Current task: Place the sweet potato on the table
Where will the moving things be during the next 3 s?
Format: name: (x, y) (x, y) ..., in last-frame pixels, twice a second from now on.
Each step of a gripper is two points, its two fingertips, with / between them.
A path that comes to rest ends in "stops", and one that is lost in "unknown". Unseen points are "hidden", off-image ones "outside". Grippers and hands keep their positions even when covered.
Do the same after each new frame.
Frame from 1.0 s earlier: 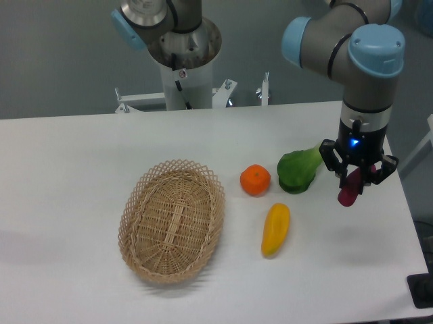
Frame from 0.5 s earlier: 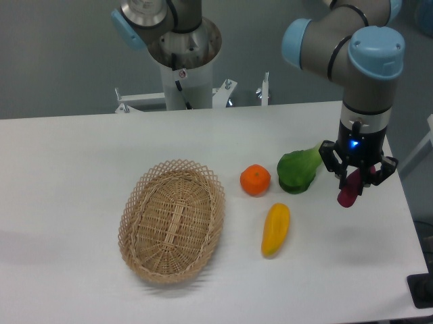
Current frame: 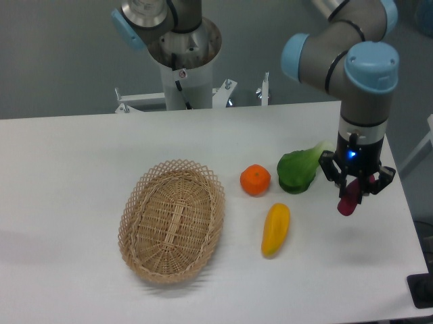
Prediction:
purple sweet potato: (350, 196) (346, 225) (330, 250) (315, 260) stops
gripper: (358, 200)/(343, 195) (358, 226)/(344, 222) (336, 257)/(322, 254) (322, 263)/(307, 258) (317, 261)/(302, 256) (334, 261)/(296, 251) (363, 250)/(318, 244)

